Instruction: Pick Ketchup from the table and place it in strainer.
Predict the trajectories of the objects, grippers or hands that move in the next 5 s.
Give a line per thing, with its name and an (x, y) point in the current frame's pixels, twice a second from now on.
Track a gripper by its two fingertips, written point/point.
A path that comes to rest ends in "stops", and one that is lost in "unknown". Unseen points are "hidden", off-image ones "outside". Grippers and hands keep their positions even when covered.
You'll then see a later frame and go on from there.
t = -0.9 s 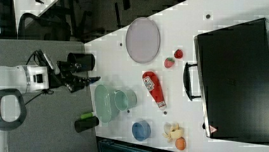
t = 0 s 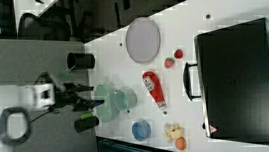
red ketchup bottle: (154, 89) (154, 89) (154, 89) (153, 88) (152, 88) (133, 86) (108, 83) (92, 91) (84, 105) (93, 104) (103, 104)
black robot gripper: (104, 102)/(93, 89) (130, 92)/(123, 86) (149, 87)/(143, 85) (155, 88)/(148, 86) (161, 89)/(153, 87) (142, 86)/(134, 85) (119, 82)/(111, 82) (103, 92)/(95, 91) (93, 105)/(87, 105) (97, 105)/(90, 104) (101, 105)/(93, 103)

